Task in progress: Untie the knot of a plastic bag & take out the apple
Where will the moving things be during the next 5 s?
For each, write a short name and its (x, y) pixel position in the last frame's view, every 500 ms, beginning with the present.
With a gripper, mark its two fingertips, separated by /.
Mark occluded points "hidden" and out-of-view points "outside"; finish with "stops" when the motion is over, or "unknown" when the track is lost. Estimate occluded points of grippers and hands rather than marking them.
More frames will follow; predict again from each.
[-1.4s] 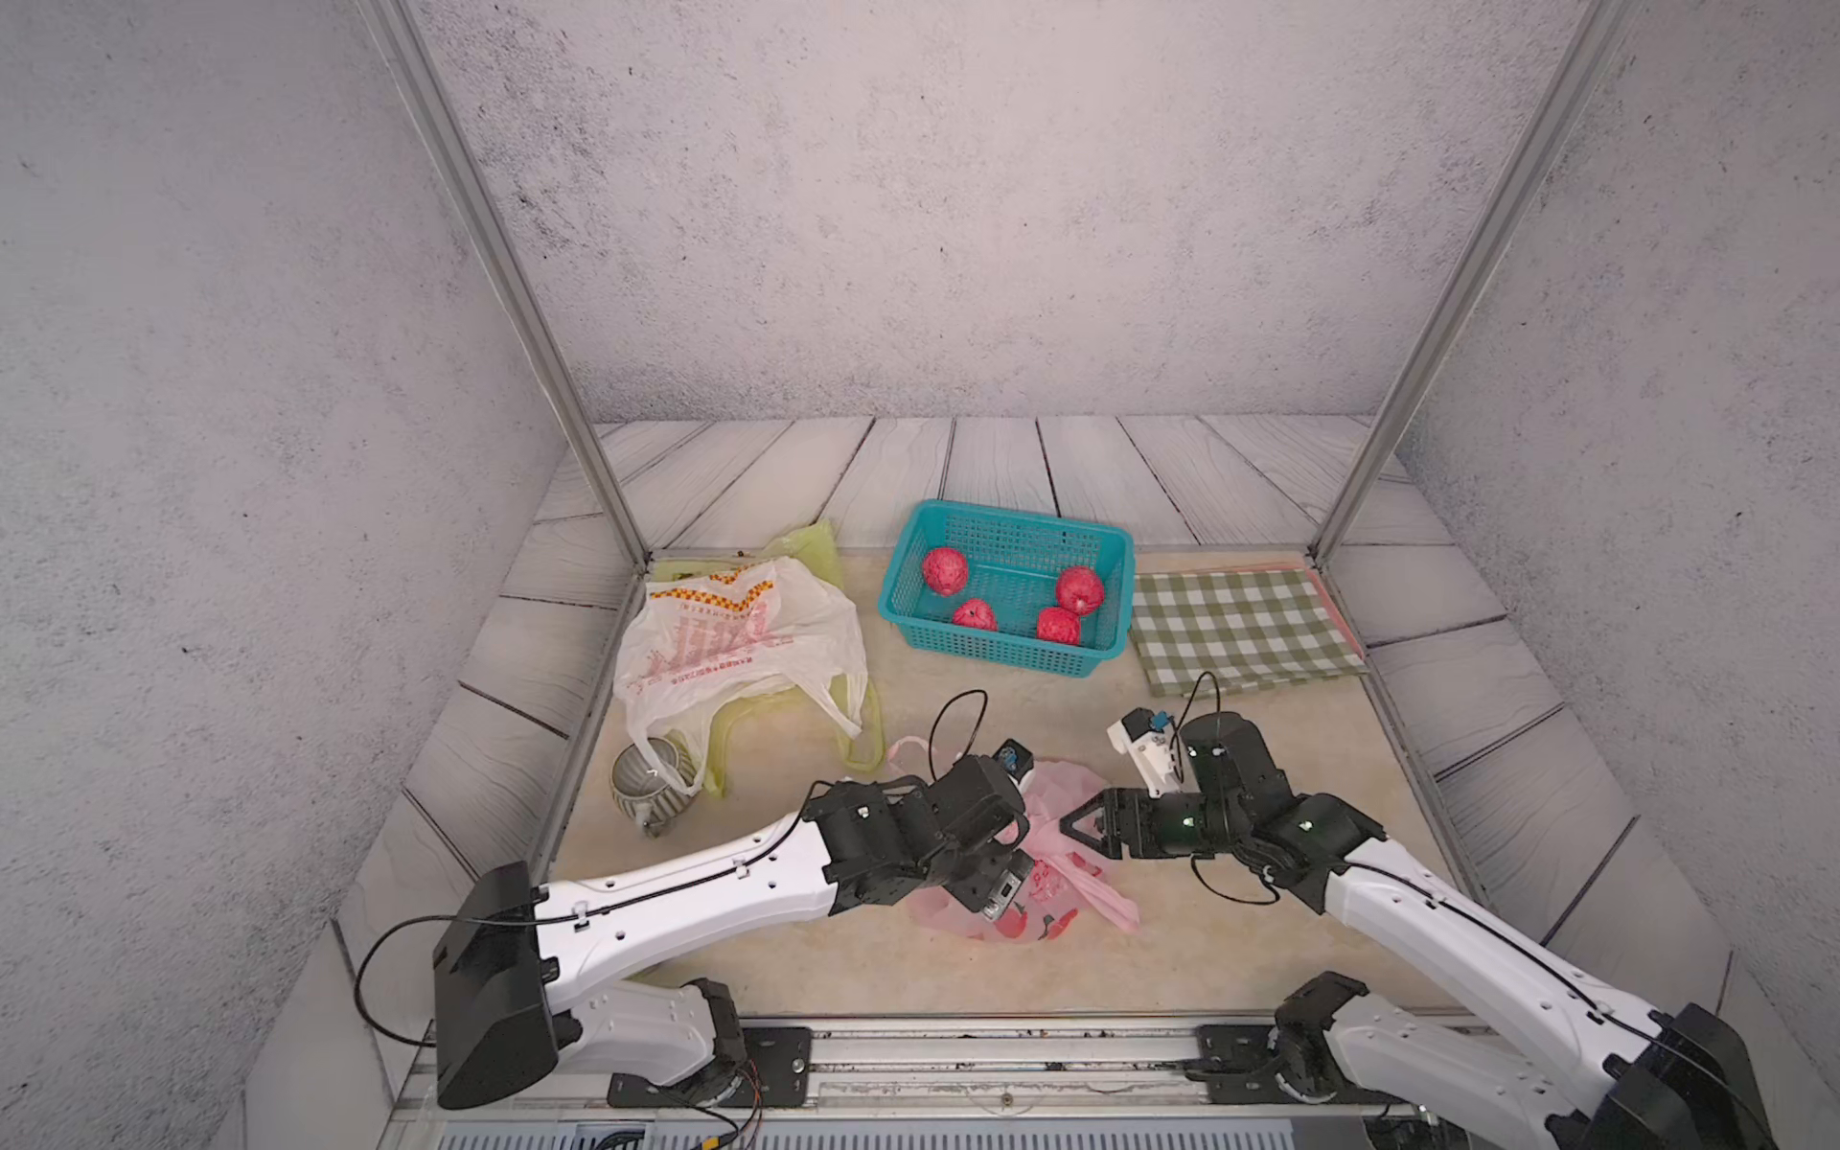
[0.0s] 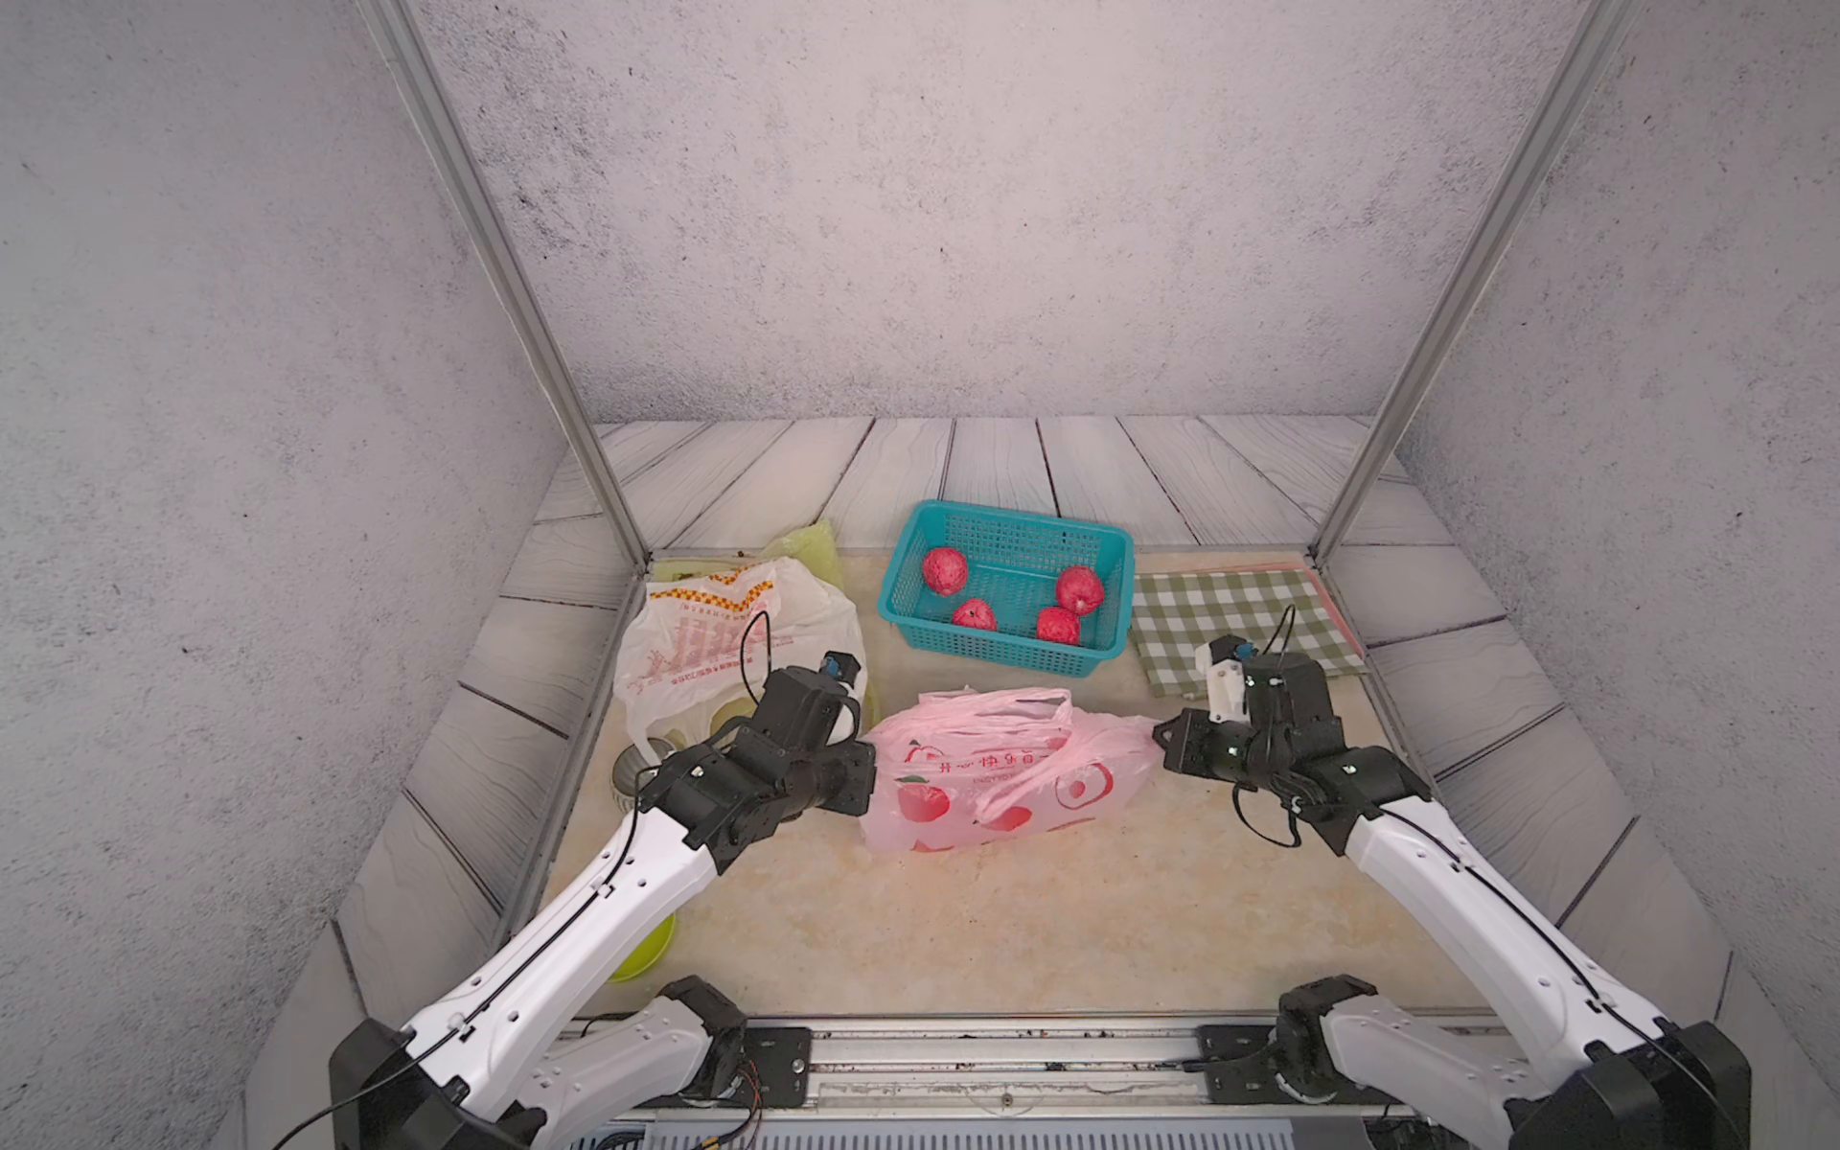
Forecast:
robot's left gripper: (862, 760)/(865, 761) (882, 722)/(919, 734) (884, 729)/(942, 757) (957, 783)/(1014, 830) (958, 749)/(1006, 796) (969, 758)/(971, 759) (985, 711)/(986, 712) (980, 731)/(981, 732) (970, 717)/(983, 727) (934, 758)/(983, 836) (965, 780)/(1006, 858)
robot's right gripper: (1155, 732)/(1156, 732) (1125, 694)/(1134, 695) (1152, 749)/(1183, 747) (1089, 858)/(1112, 850) (1091, 862)/(1113, 853) (1096, 862)/(1118, 854) (1081, 835)/(1108, 827) (1067, 815)/(1082, 810) (1048, 824)/(1048, 824) (1033, 781)/(1033, 782) (1013, 774)/(1014, 774)

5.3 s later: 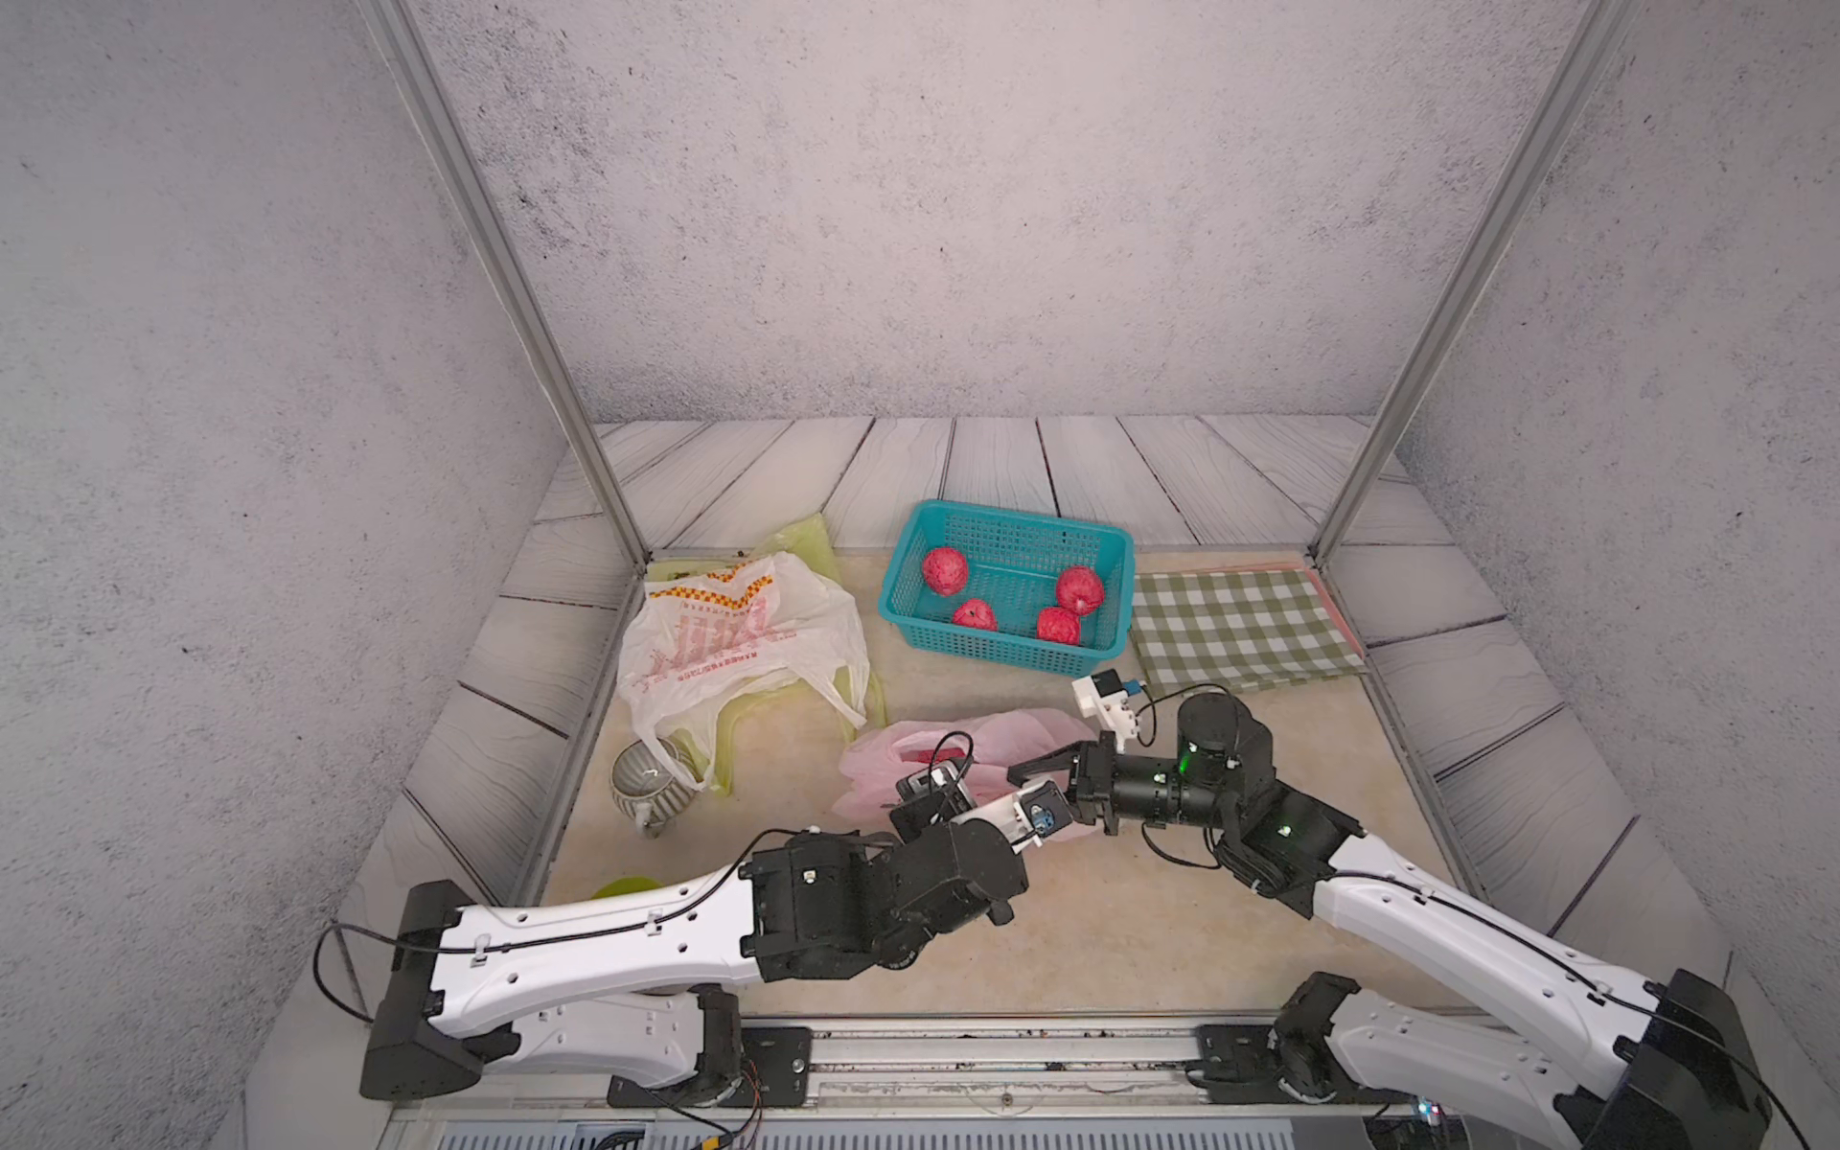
pink plastic bag: (972, 773) (981, 786) (992, 789) (1009, 781) (1026, 779) (1018, 781) (1008, 777) stops
robot's left gripper: (967, 761)/(1011, 834) (988, 792)/(989, 794) (947, 725)/(949, 727) (996, 704)/(998, 705) (1025, 697)/(1027, 699) (976, 708)/(978, 709) (886, 703)/(887, 705) (848, 542)/(850, 543) (874, 785)/(875, 786) (916, 717)/(960, 777) (1007, 811)/(1024, 880)
robot's right gripper: (1008, 777)/(1008, 778) (1000, 774)/(1004, 786) (1053, 816)/(1077, 823) (1027, 858)/(1064, 875) (1005, 828)/(1045, 857) (1046, 823)/(1047, 824) (1133, 783)/(1134, 783) (1106, 590)/(1107, 590) (1105, 806)/(1105, 806) (1115, 857)/(1116, 857) (1115, 857)/(1117, 856)

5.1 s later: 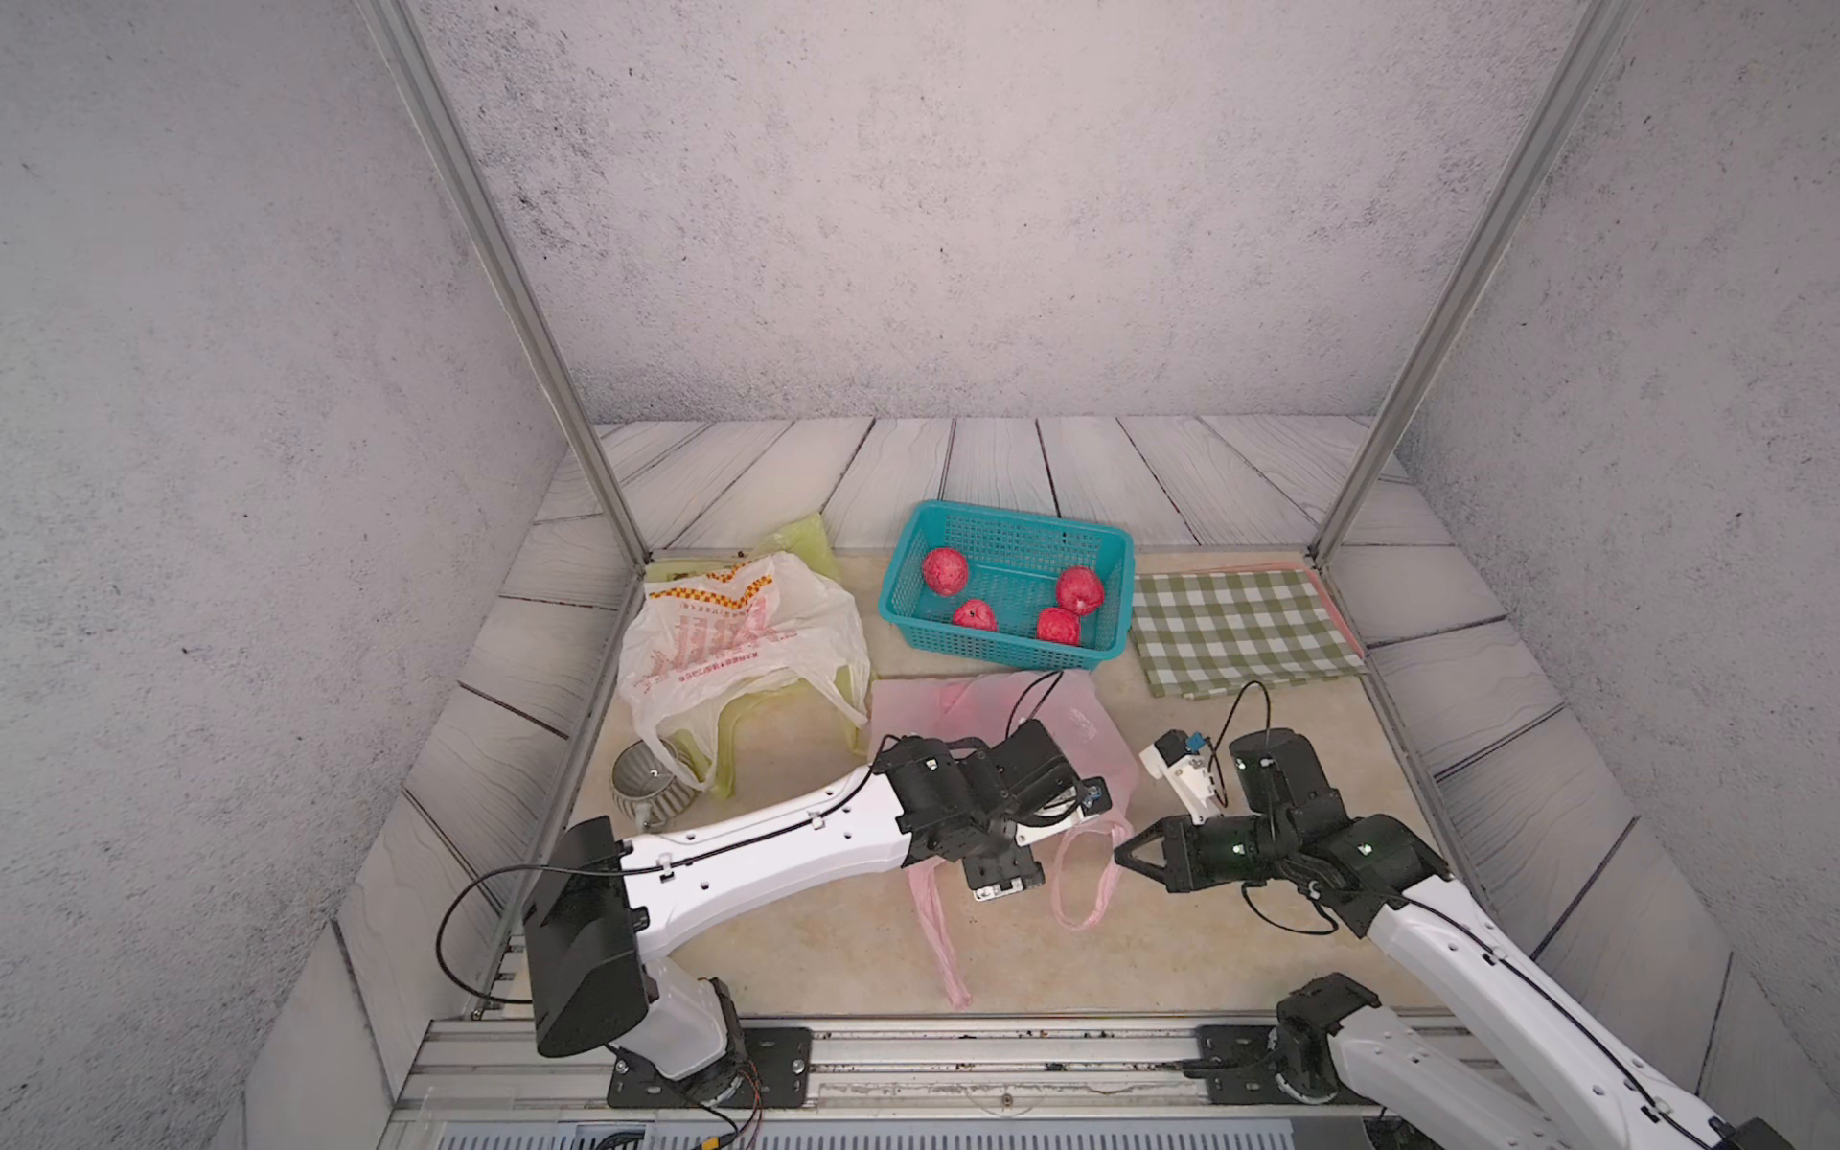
pink plastic bag: (1000, 770) (1014, 797) (1027, 823) (1038, 826) (1034, 818) (1026, 801) (1011, 773) (1006, 756) (1006, 753) (1008, 788) (1017, 806)
robot's left gripper: (1001, 801)/(1020, 870) (985, 804)/(989, 817) (1043, 810)/(1044, 812) (1084, 802)/(1085, 803) (1073, 792)/(1074, 793) (1063, 771)/(1064, 772) (1054, 738)/(1055, 739) (1016, 704)/(1017, 705) (997, 658)/(1008, 666) (976, 715)/(993, 728) (994, 723)/(1021, 750)
robot's right gripper: (1116, 856)/(1117, 856) (1118, 855)/(1118, 855) (1172, 806)/(1192, 795) (1147, 837)/(1147, 836) (1064, 835)/(1065, 834) (1041, 781)/(1042, 781) (1017, 798)/(1018, 797) (1011, 833)/(1012, 833) (1005, 833)/(1006, 833) (1036, 773)/(1061, 763) (1095, 830)/(1156, 812)

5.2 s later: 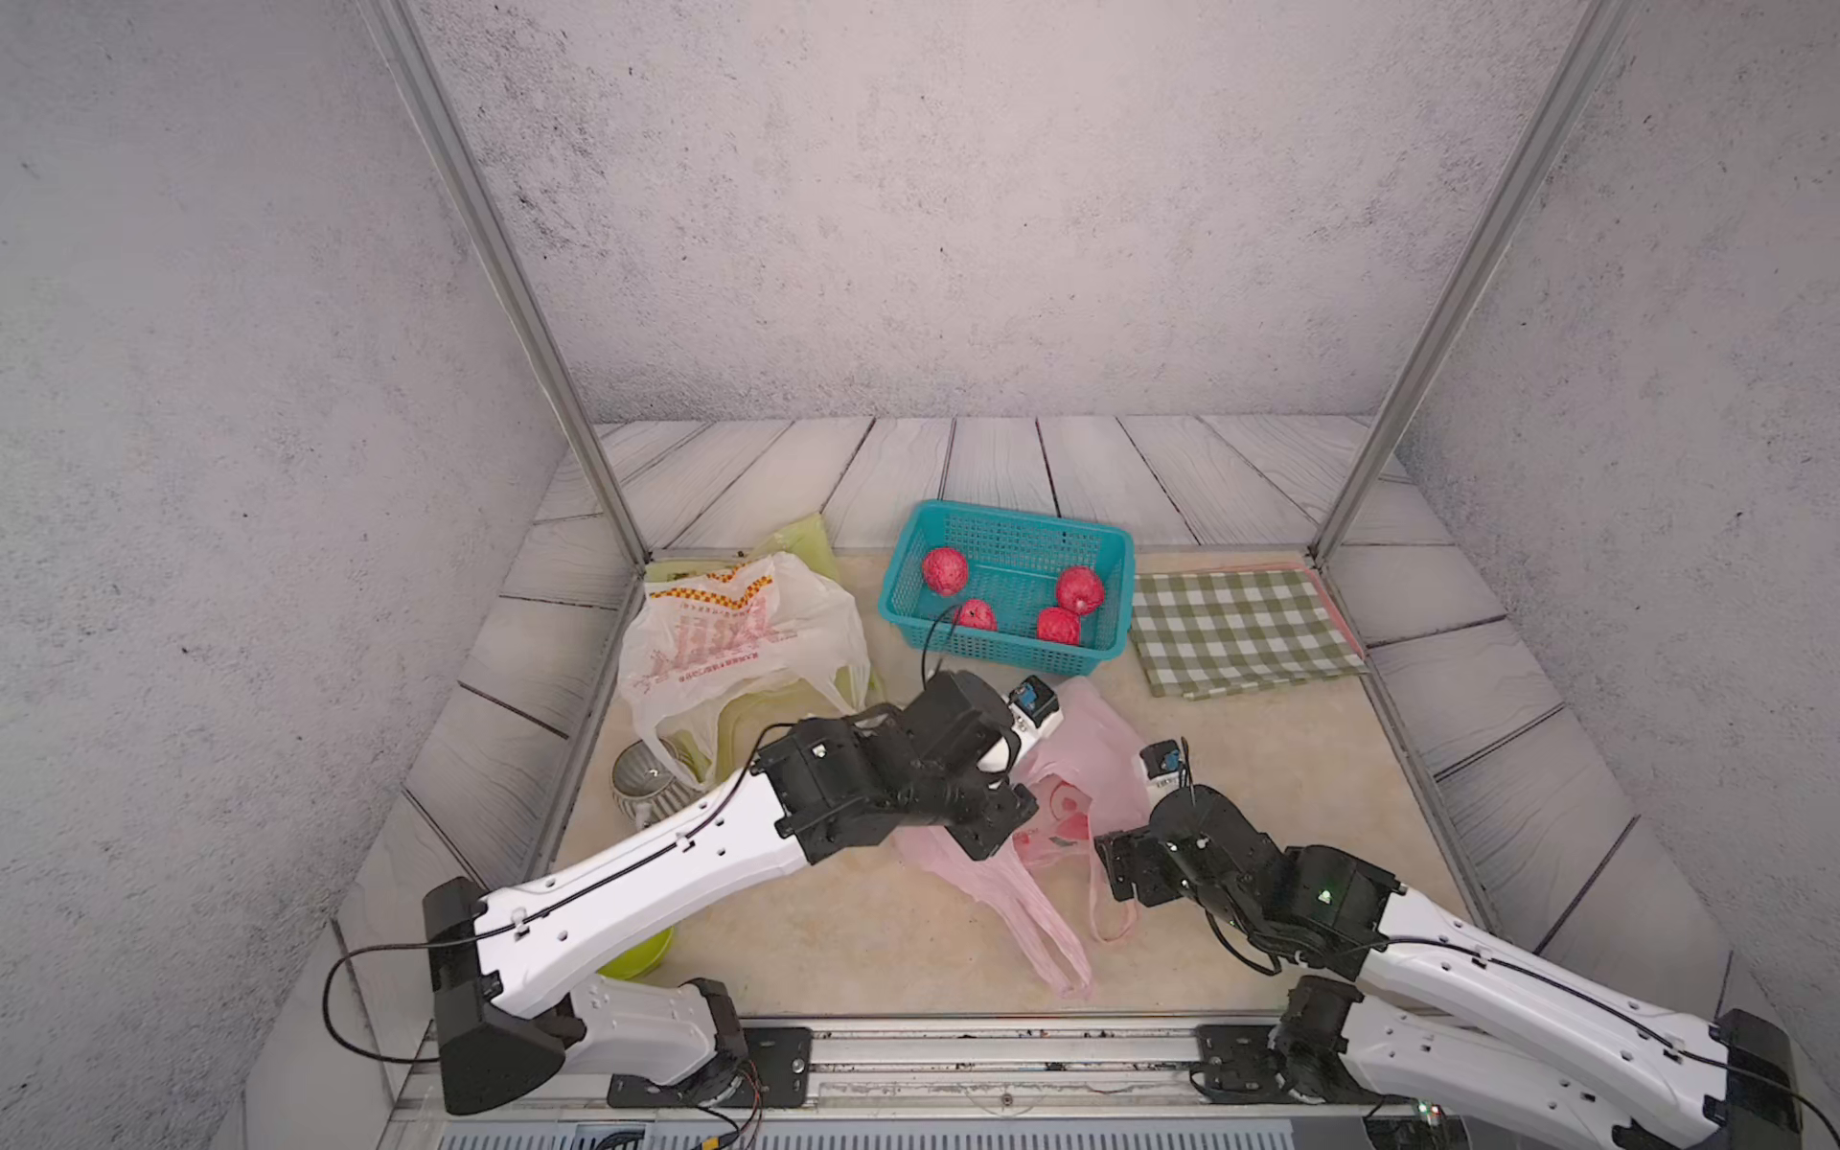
pink plastic bag: (1021, 808) (1016, 797) (1021, 749) (1024, 748) (1017, 770) (1023, 780) (1028, 777) (1035, 781) stops
robot's left gripper: (1000, 775)/(1032, 808) (986, 778)/(1027, 806) (876, 770)/(915, 786) (909, 753)/(950, 778) (1043, 774)/(1064, 823) (1020, 798)/(1040, 851) (1014, 793)/(1023, 807) (1038, 737)/(1039, 738) (1039, 756)/(1040, 757) (1055, 730)/(1056, 731) (1024, 791)/(1025, 793)
robot's right gripper: (1098, 841)/(1166, 823) (1087, 811)/(1164, 803) (1137, 759)/(1216, 768) (1122, 747)/(1196, 745) (1116, 762)/(1183, 751) (1133, 775)/(1202, 763) (1161, 788)/(1231, 776) (1059, 875)/(1071, 859) (1039, 808)/(1040, 807) (1009, 792)/(1010, 791) (977, 780)/(1033, 758)

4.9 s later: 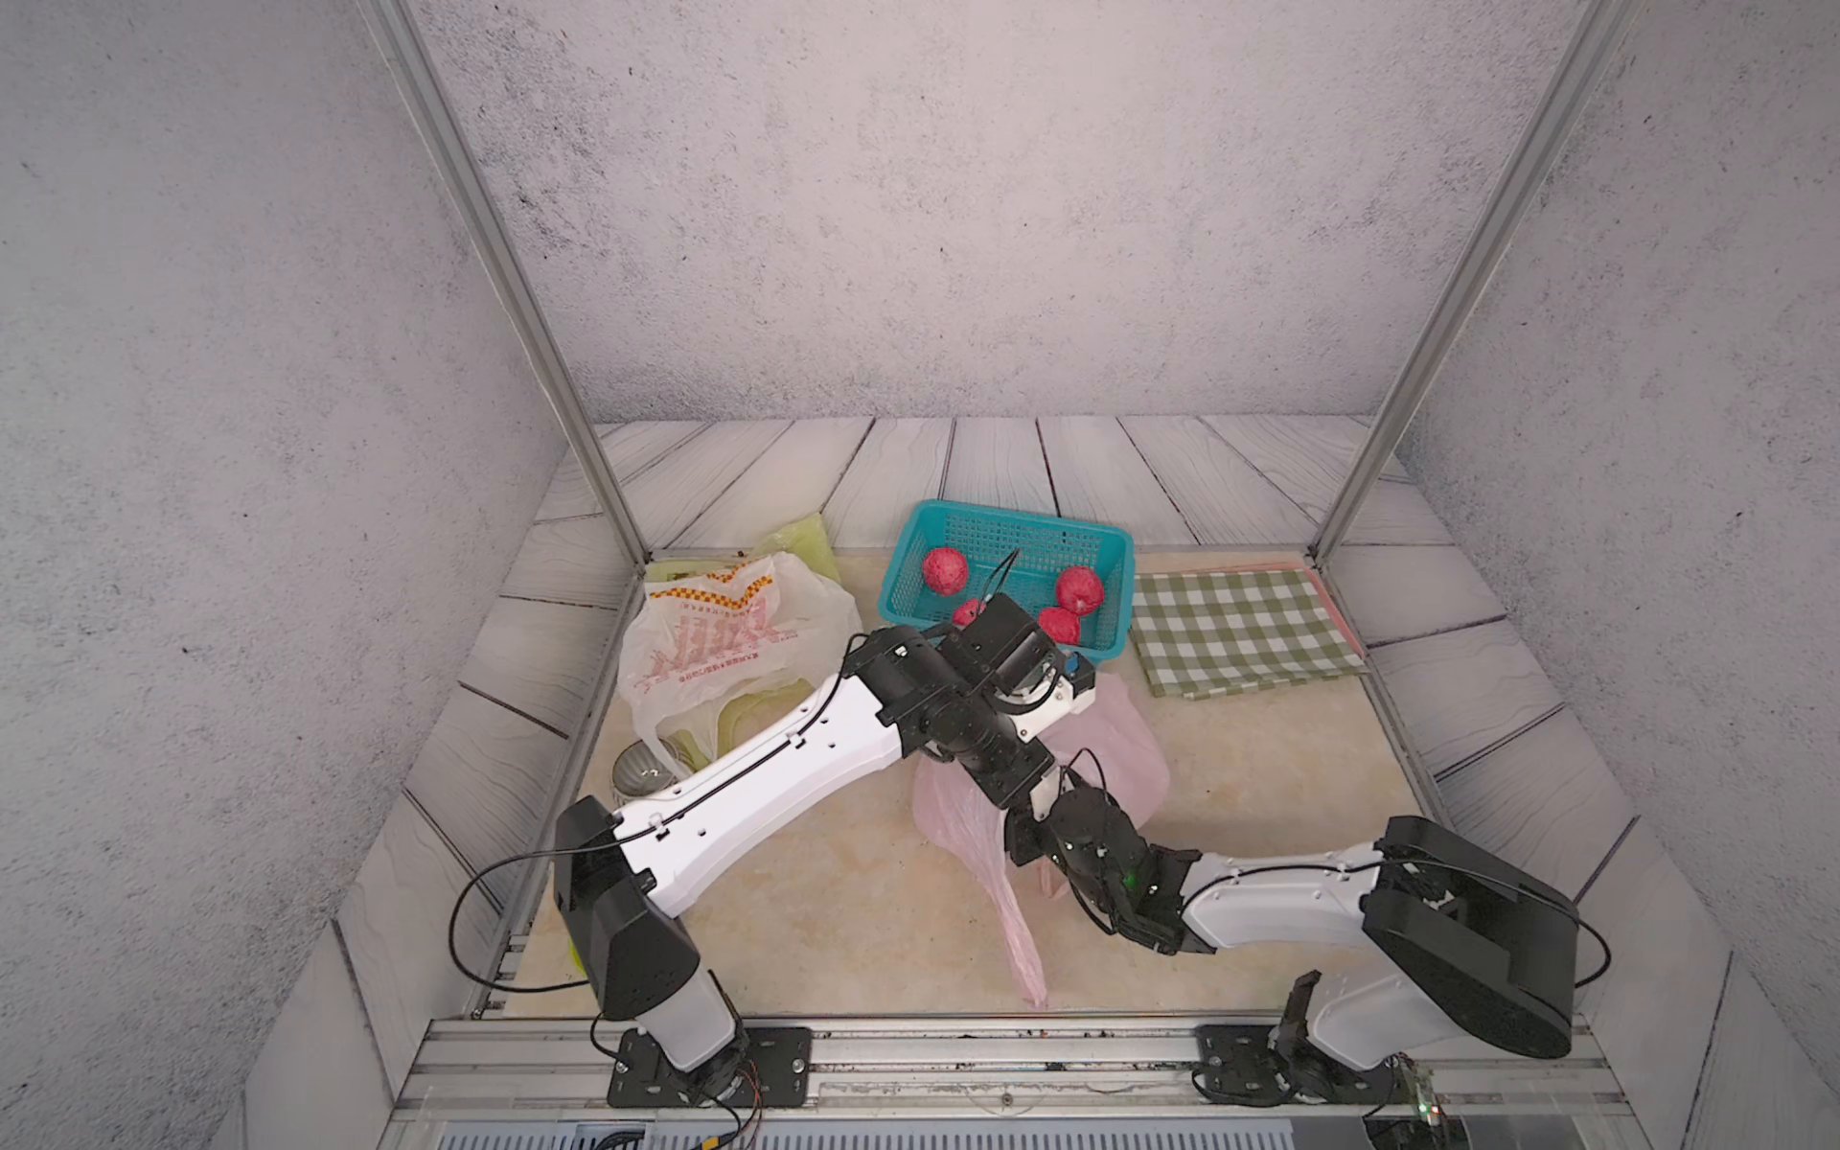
red apple: hidden hidden (1003, 834) (1006, 842) (1006, 825) (1012, 842) (1012, 842) hidden (1052, 857) (1059, 770) (1066, 684)
robot's left gripper: (1034, 779)/(1035, 780) (1014, 814)/(1015, 816) (995, 807)/(996, 809) (981, 799)/(982, 800) (993, 817)/(1000, 823) (1005, 848)/(1010, 853) (1004, 851)/(1010, 856) (988, 840)/(993, 845) (974, 791)/(980, 796) (974, 773)/(979, 777) (934, 819)/(940, 823)
robot's right gripper: (980, 788)/(1029, 767) (971, 768)/(1033, 748) (949, 766)/(1006, 744) (993, 800)/(1059, 772) (1037, 806)/(1106, 783) (1043, 818)/(1110, 801) (1032, 797)/(1094, 784) (1040, 787)/(1080, 776) (1032, 890)/(1054, 867) (1035, 948)/(1043, 930) (1054, 783)/(1082, 760)

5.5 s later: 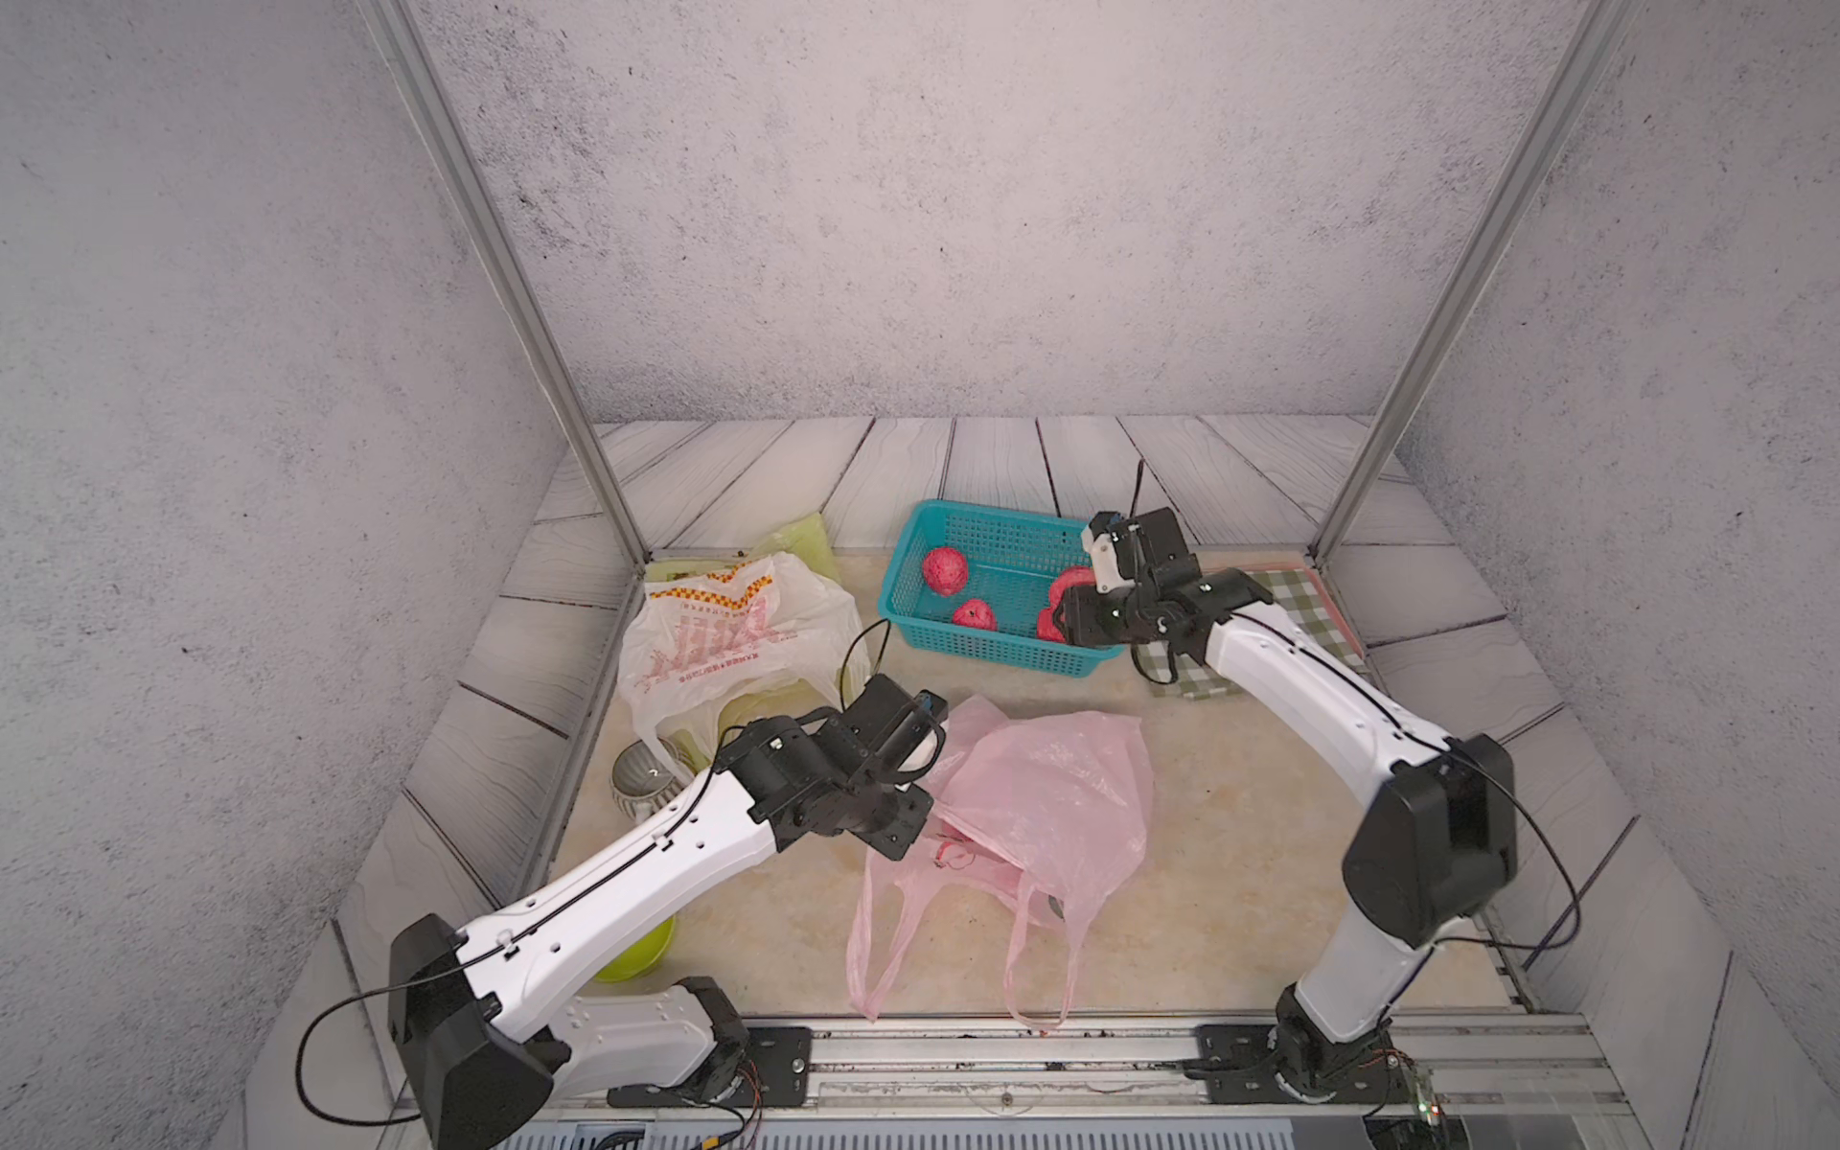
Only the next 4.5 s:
pink plastic bag: (1029, 814) (1031, 817) (1034, 819) (1035, 817) (1049, 789) stops
red apple: (1072, 598) (1044, 589) (1007, 574) stops
robot's left gripper: (902, 811)/(908, 815) (930, 825)/(936, 829) (938, 825)/(946, 831) (965, 830)/(973, 835) (1036, 790)/(1046, 793) (1022, 785)/(1033, 789) (1008, 787)/(1021, 793) (1043, 814)/(1078, 851) (1005, 826)/(1040, 866) (1030, 826)/(1031, 827)
robot's right gripper: (1053, 618)/(1092, 616) (1027, 581)/(1060, 581) (1026, 591)/(1079, 589) (1091, 671)/(1143, 650) (1064, 857)/(1075, 841) (1055, 810)/(1070, 802) (1050, 832)/(1066, 823) (1056, 815)/(1073, 807) stops

